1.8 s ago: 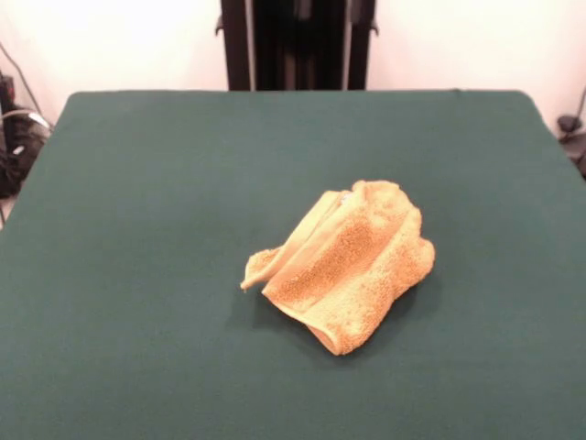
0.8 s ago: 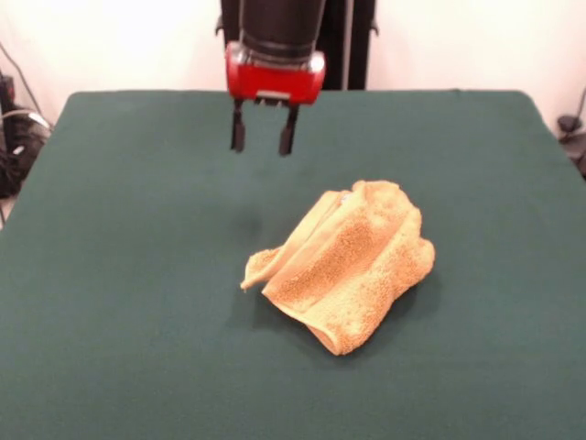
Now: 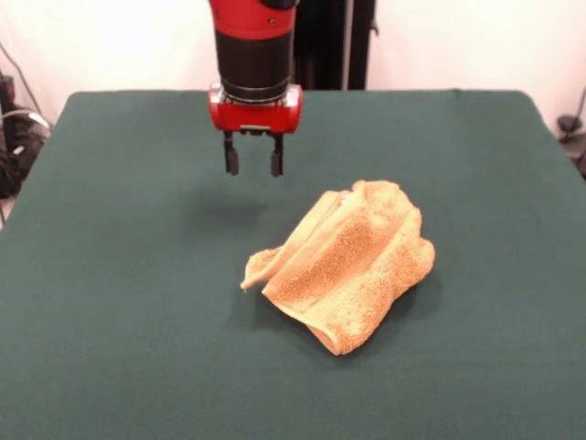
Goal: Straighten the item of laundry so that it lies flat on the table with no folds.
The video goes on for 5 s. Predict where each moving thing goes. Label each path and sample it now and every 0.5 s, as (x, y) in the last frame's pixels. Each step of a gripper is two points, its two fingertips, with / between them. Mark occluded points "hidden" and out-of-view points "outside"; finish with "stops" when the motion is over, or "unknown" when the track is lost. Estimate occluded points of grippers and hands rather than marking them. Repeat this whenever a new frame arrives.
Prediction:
robot gripper: (233, 174)/(277, 176) (243, 175)/(286, 174) (240, 205)/(284, 203) (229, 242)/(272, 237) (220, 259)/(257, 254) (236, 266)/(274, 258) (250, 273)/(287, 260) (252, 277)/(290, 262) (254, 280)/(293, 264) (255, 281)/(294, 266) (262, 278)/(301, 264)

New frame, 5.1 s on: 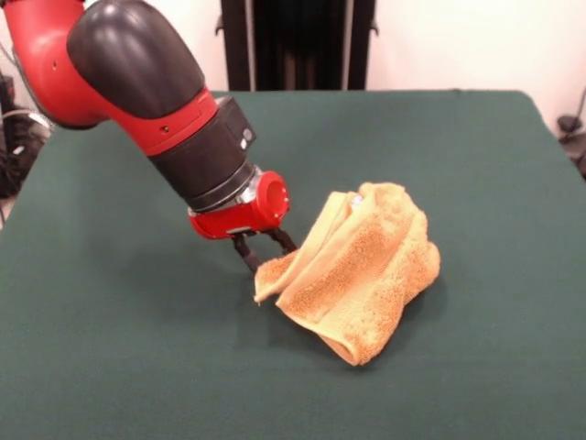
orange towel: (354, 269) (362, 271) (390, 274) (399, 276) stops
robot gripper: (264, 278)/(302, 264) (291, 269)/(325, 256) (340, 243)/(371, 231) (372, 223)/(402, 208) (383, 212)/(415, 196) (389, 201)/(422, 183) (398, 177)/(434, 155) (405, 169)/(441, 147) (419, 189)/(457, 169) (412, 220)/(453, 201) (384, 237)/(424, 221)

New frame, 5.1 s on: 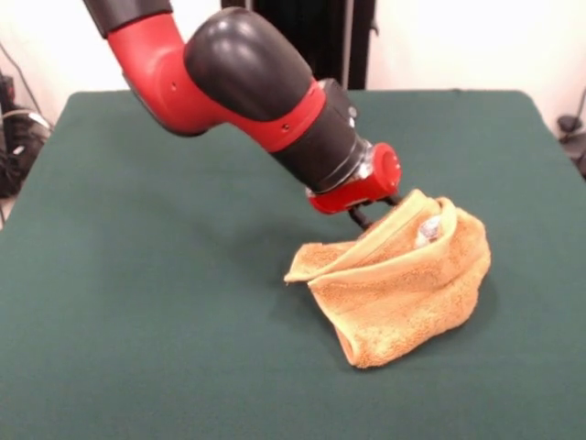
robot gripper: (377, 240)/(417, 224) (357, 240)/(392, 224) (331, 227)/(366, 214) (346, 209)/(381, 191) (375, 210)/(411, 190) (392, 223)/(430, 202) (401, 227)/(441, 207) (413, 227)/(442, 213) (416, 231)/(430, 225) (410, 236)/(424, 230) (393, 239)/(424, 225)

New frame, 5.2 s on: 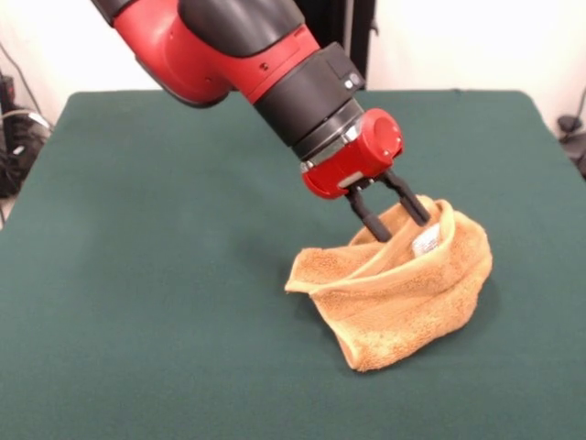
orange towel: (397, 281) (398, 281) (401, 281) (402, 281) (397, 281) (391, 279) (361, 255) (328, 216) (315, 188) (310, 185) (320, 192)
robot gripper: (385, 240)/(425, 222) (393, 239)/(435, 225) (403, 246)/(446, 232) (412, 253)/(450, 241) (416, 249)/(433, 247) (405, 236)/(423, 234) (374, 183)/(393, 179) (342, 130)/(362, 124) (333, 106)/(352, 101) (329, 112)/(346, 110) (338, 137)/(355, 140)

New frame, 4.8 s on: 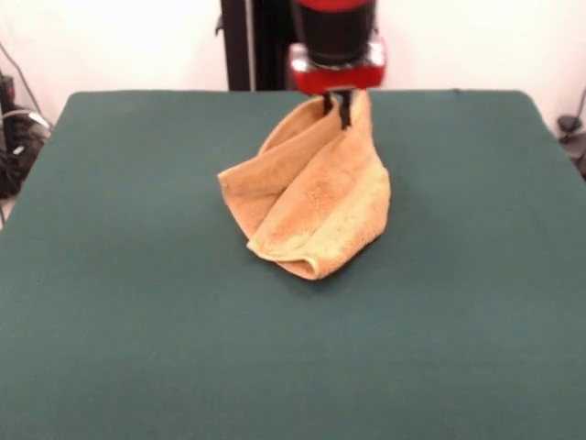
orange towel: (315, 191) (329, 194) (320, 198) (321, 192) (351, 181) (381, 182) (338, 173) (291, 187) (269, 200) stops
robot gripper: (330, 126)/(346, 127) (351, 153)/(368, 158) (332, 142)/(348, 153) (332, 126)/(348, 138) (357, 91)/(374, 105) (362, 29)/(380, 40) (307, 18)/(326, 23) (210, 75)/(235, 85) (141, 124)/(180, 135) (144, 129)/(189, 135) (164, 133)/(211, 138)

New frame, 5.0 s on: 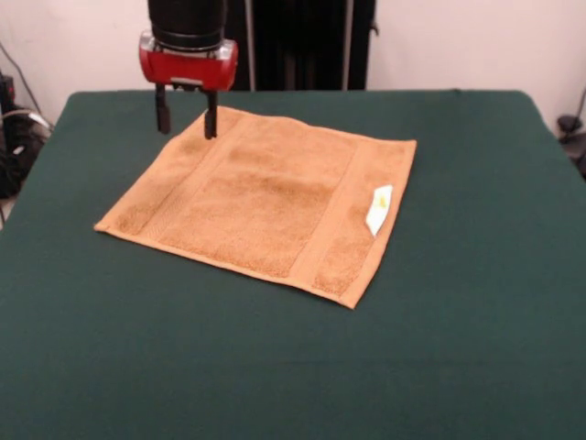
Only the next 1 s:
robot gripper: (164, 133)/(211, 138) (158, 148)/(206, 151) (168, 168)/(217, 171)

